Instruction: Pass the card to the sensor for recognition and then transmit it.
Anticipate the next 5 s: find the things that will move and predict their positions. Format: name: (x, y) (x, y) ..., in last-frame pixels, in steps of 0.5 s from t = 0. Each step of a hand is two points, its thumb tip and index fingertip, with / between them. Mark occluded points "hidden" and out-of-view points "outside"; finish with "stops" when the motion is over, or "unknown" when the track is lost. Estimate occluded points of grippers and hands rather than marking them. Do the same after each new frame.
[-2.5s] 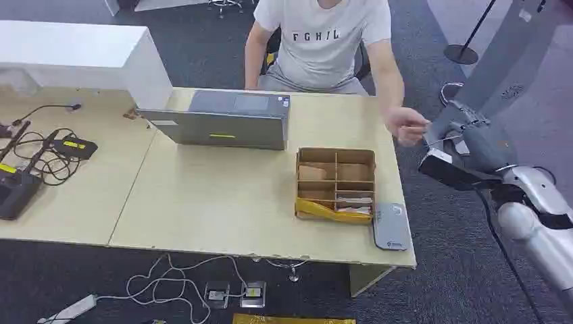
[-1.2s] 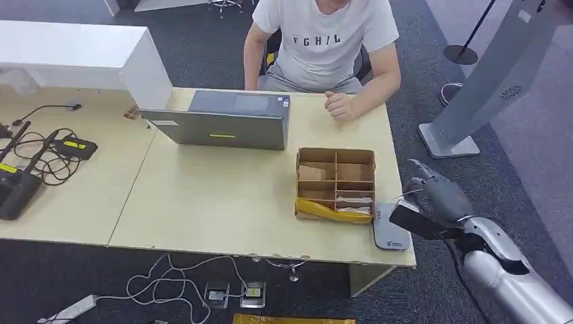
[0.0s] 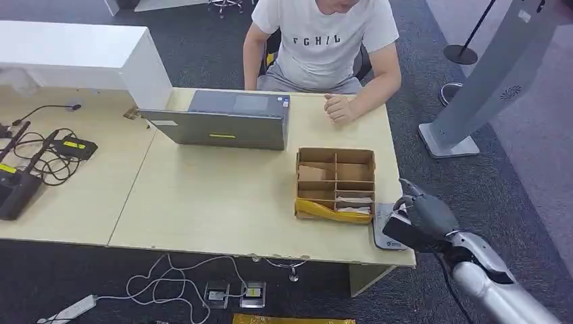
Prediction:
yellow patterned card: (395, 210) (394, 213) (394, 216) (401, 202) (432, 152) (446, 130) (422, 137) (408, 141) (375, 119) (337, 110) (325, 112)
right robot hand: (400, 214)/(396, 206) (398, 217)/(393, 209) (396, 219)/(390, 212) (403, 205)/(396, 198) (435, 154)/(429, 144) (450, 132)/(443, 121) (428, 141)/(418, 129) (413, 145)/(402, 134) (410, 157)/(405, 127) (418, 166)/(412, 128) (416, 180)/(411, 144)
human hand on the left: (325, 96)/(326, 107) (325, 96)/(326, 108) (325, 97)/(326, 108) (327, 96)/(327, 108) (346, 99)/(343, 111) (390, 109)/(384, 126) (408, 123)/(391, 138) (408, 131)/(389, 141) (376, 113)/(367, 121) (341, 106)/(341, 113) (328, 110)/(331, 115)

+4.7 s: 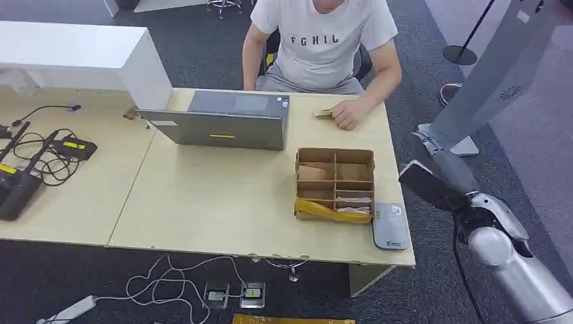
right robot hand: (423, 168)/(414, 133) (412, 188)/(410, 151) (392, 208)/(389, 166) (373, 213)/(373, 171) (364, 214)/(365, 173) (362, 213)/(363, 172) (360, 212)/(361, 170) (356, 211)/(355, 177) (351, 209)/(347, 186) (349, 207)/(345, 196) (350, 207)/(346, 199)
human hand on the left: (329, 110)/(333, 115) (328, 109)/(330, 115) (317, 110)/(316, 117) (320, 108)/(319, 115) (322, 106)/(321, 114) stops

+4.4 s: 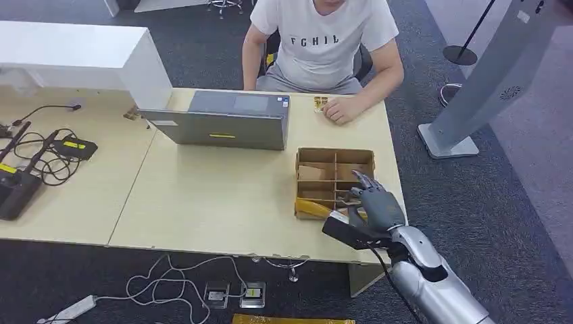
yellow patterned card: (355, 200) (355, 204) (355, 206) hidden hidden hidden hidden (364, 125) (353, 114) (333, 96) (323, 107)
right robot hand: (349, 207)/(345, 196) (350, 207)/(346, 198) (351, 198)/(347, 191) (361, 153)/(355, 149) (369, 105)/(360, 103) (358, 99)/(350, 96) (357, 103)/(351, 100) (364, 121)/(359, 119) (367, 135)/(366, 113) (369, 146)/(375, 98) (396, 142)/(410, 91)
human hand on the left: (322, 106)/(325, 113) (322, 106)/(325, 113) (323, 106)/(325, 113) (327, 102)/(328, 110) (337, 91)/(337, 109) (347, 79)/(343, 109) (354, 83)/(348, 107) (364, 100)/(363, 119) (354, 100)/(351, 114) (335, 96)/(333, 104) (327, 102)/(330, 110)

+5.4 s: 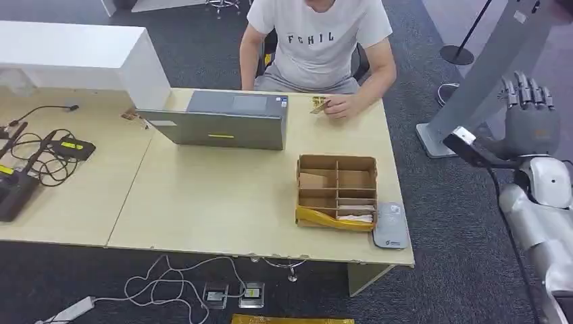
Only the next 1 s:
robot's right hand: (506, 99) outside outside

